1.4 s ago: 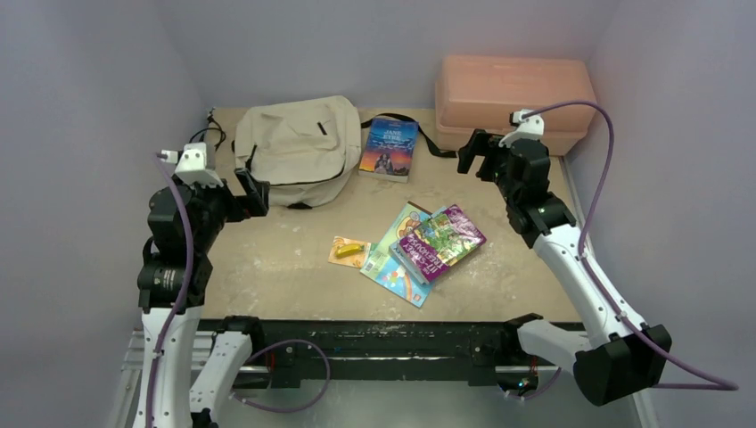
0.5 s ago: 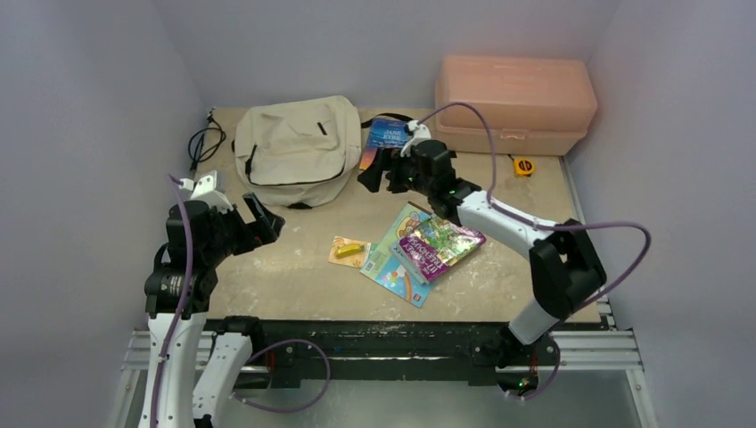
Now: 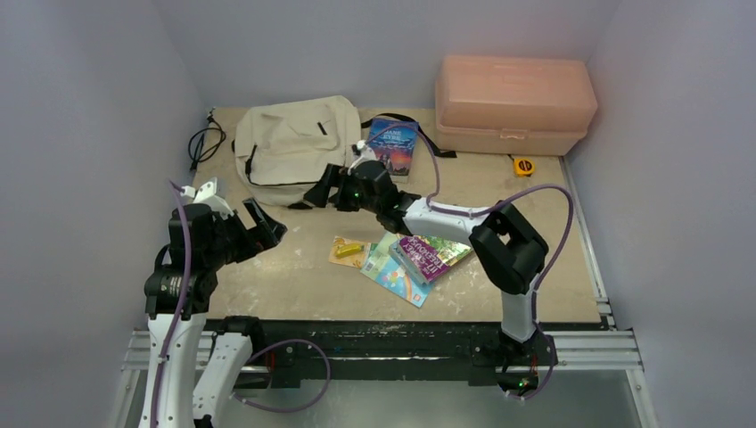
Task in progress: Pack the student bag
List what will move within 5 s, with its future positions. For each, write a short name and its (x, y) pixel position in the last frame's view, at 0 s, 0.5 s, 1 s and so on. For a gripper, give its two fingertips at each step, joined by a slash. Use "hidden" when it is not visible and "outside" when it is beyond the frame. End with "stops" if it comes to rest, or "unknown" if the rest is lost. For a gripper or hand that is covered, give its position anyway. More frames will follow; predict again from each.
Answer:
small yellow-orange stationery pack: (352, 252) (365, 241) (377, 230) (387, 221) stops
robot's left gripper: (253, 239)/(284, 226) (255, 237)/(286, 223) (255, 236)/(286, 222) (255, 235)/(287, 222) (255, 235)/(287, 222) (258, 234)/(289, 222) (257, 236)/(289, 224) (256, 237)/(288, 224) (235, 240)/(266, 218) (227, 250)/(259, 227) (246, 247)/(277, 231)
robot's right gripper: (305, 197)/(329, 200) (307, 259)/(330, 250) (327, 247)/(353, 240) (346, 205)/(374, 199) (359, 210)/(387, 205) (366, 212)/(392, 207) (346, 199)/(373, 193) (314, 165)/(340, 175) (307, 169)/(331, 184) (303, 193)/(331, 203) (304, 179)/(327, 194)

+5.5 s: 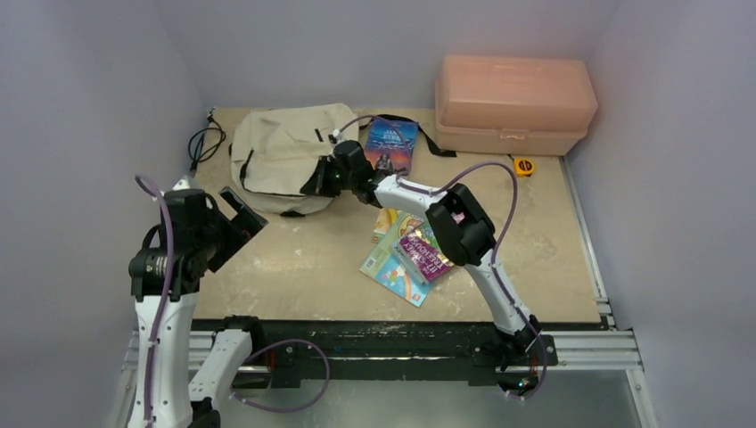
beige backpack: (293, 158) (300, 189) (302, 202) (293, 203) (279, 205) (276, 205) (274, 205) (274, 205) (275, 205) (279, 206) (283, 208)
robot's left gripper: (235, 248)/(265, 220) (230, 249)/(249, 222) (259, 248)/(265, 234) (265, 243)/(265, 242) (257, 259)/(269, 237) (210, 257)/(230, 231) (213, 257)/(235, 232) (215, 256)/(238, 232) (240, 256)/(256, 234) (260, 258)/(268, 236) (264, 253)/(265, 252)
robot's right gripper: (302, 191)/(303, 192) (321, 217)/(321, 216) (340, 226)/(341, 226) (334, 217)/(335, 216) (308, 206)/(326, 191) (267, 236)/(278, 229) (255, 242)/(264, 237) (262, 253)/(270, 248) (268, 251)/(269, 251) (267, 244)/(267, 244) (300, 241)/(301, 241)

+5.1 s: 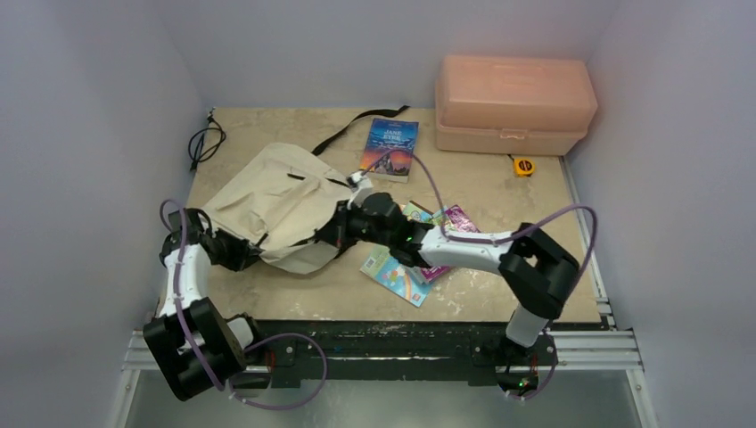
beige backpack: (283, 208) (292, 209) (292, 211) (295, 215) (299, 220) (294, 228) (288, 238) (289, 245) (289, 252) (283, 249) (282, 254)
robot's left gripper: (263, 254)/(263, 252) (257, 250)/(273, 230) (303, 221)/(327, 221) (320, 232)/(321, 232) (307, 239)/(308, 240) (298, 238)/(300, 238) (291, 235)/(320, 237) (320, 222)/(338, 224) (323, 228)/(334, 229) (303, 221)/(304, 221) (297, 228)/(299, 228)
robot's right gripper: (317, 232)/(318, 232) (339, 214)/(339, 214) (337, 218)/(337, 218) (339, 214)/(339, 214) (371, 170)/(371, 170) (345, 161)/(345, 161) (347, 173)/(347, 173) (338, 189)/(339, 189) (338, 188)/(338, 189) (326, 166)/(326, 166) (346, 190)/(368, 191)

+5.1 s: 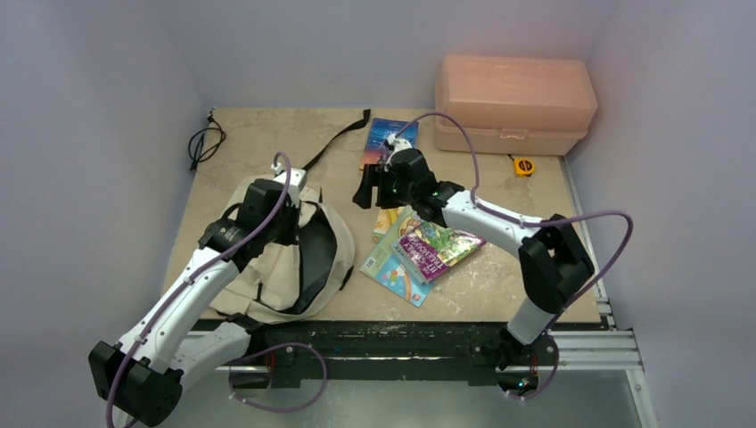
light blue cartoon picture book: (412, 253) (412, 253) (412, 253) (412, 253) (412, 253) (409, 254) (403, 257) (401, 245) (403, 207) (394, 176) (407, 211)
purple and green paperback: (438, 244) (440, 244) (458, 244) (507, 249) (526, 253) stops
small yellow-orange stationery pack: (387, 221) hidden (387, 221) (387, 221) (387, 221) (385, 222) (382, 222) (382, 222) hidden (354, 212) (356, 212)
robot's left gripper: (297, 228)/(298, 229) (295, 231)/(296, 231) (297, 232)/(298, 232) (298, 233)/(300, 233) (295, 232)/(313, 236) (311, 237)/(331, 241) (315, 245)/(334, 249) (315, 246)/(334, 250) (313, 244)/(332, 247) (314, 236)/(333, 238) (359, 236)/(376, 236)
robot's right gripper: (354, 199)/(378, 198) (378, 250)/(389, 247) (398, 246)/(412, 245) (452, 237)/(470, 244) (440, 221)/(464, 231) (444, 219)/(460, 226) (435, 225)/(447, 230) (447, 224)/(447, 224) (440, 178)/(441, 178) (436, 144)/(436, 144) (434, 211)/(435, 211)

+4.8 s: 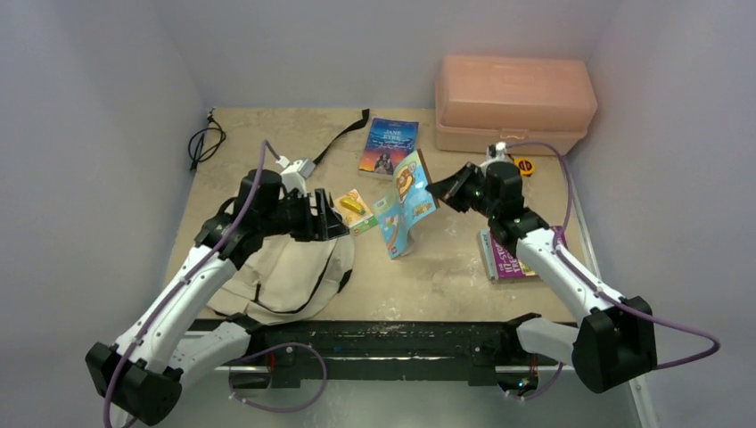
light blue cartoon picture book: (405, 203) (410, 227) (405, 247) (404, 247) (411, 239) (415, 230) (417, 229) (403, 206) (383, 192) (366, 220) (350, 247)
robot's left gripper: (331, 230)/(349, 230) (390, 248)/(404, 249) (389, 260)/(396, 261) (387, 262)/(393, 262) (360, 235)/(382, 243) (319, 248)/(336, 255) (317, 249)/(318, 250) (291, 217)/(293, 217) (282, 192)/(284, 192) (287, 191)/(288, 191) (300, 209)/(301, 209)
robot's right gripper: (429, 186)/(429, 187) (445, 215)/(445, 215) (440, 244)/(452, 250) (431, 243)/(439, 246) (443, 238)/(443, 238) (443, 222)/(443, 222) (445, 227)/(445, 227) (421, 194)/(421, 194) (403, 185)/(403, 185) (382, 210)/(382, 210) (379, 238)/(380, 239)

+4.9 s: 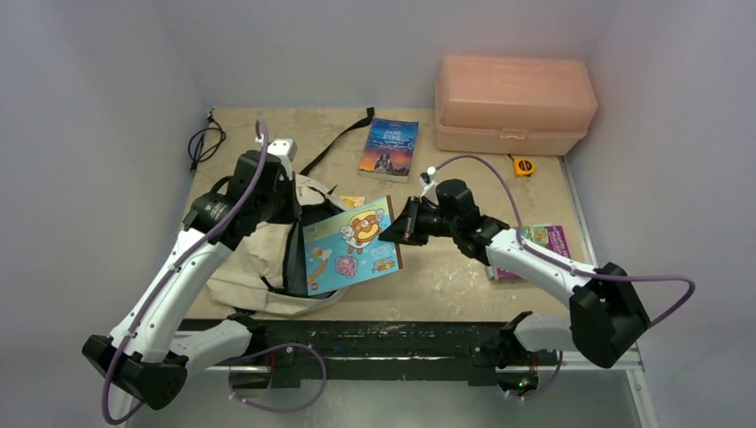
beige backpack: (280, 246) (281, 248) (281, 249) (282, 248) (286, 249) (294, 255) (297, 259) stops
light blue cartoon picture book: (351, 246) (342, 255) (334, 256) (327, 232) (324, 224) (314, 241) (303, 246) (299, 245) (301, 245) (302, 247) hidden
robot's left gripper: (299, 208)/(300, 208) (308, 218)/(309, 218) (301, 218)/(302, 219) (291, 215)/(292, 215) (299, 216)/(301, 216) (309, 207)/(310, 207) (310, 213)/(311, 213) (301, 211)/(302, 212) (297, 218)/(298, 219) (325, 230)/(326, 231) (331, 241)/(332, 241)
robot's right gripper: (380, 236)/(381, 236) (365, 252)/(372, 254) (360, 251)/(360, 251) (351, 229)/(351, 229) (352, 227)/(353, 228) (326, 252)/(326, 252) (319, 242)/(320, 242) (313, 244)/(330, 246) (361, 201)/(384, 199) (409, 182)/(431, 192) (515, 197)/(533, 227)

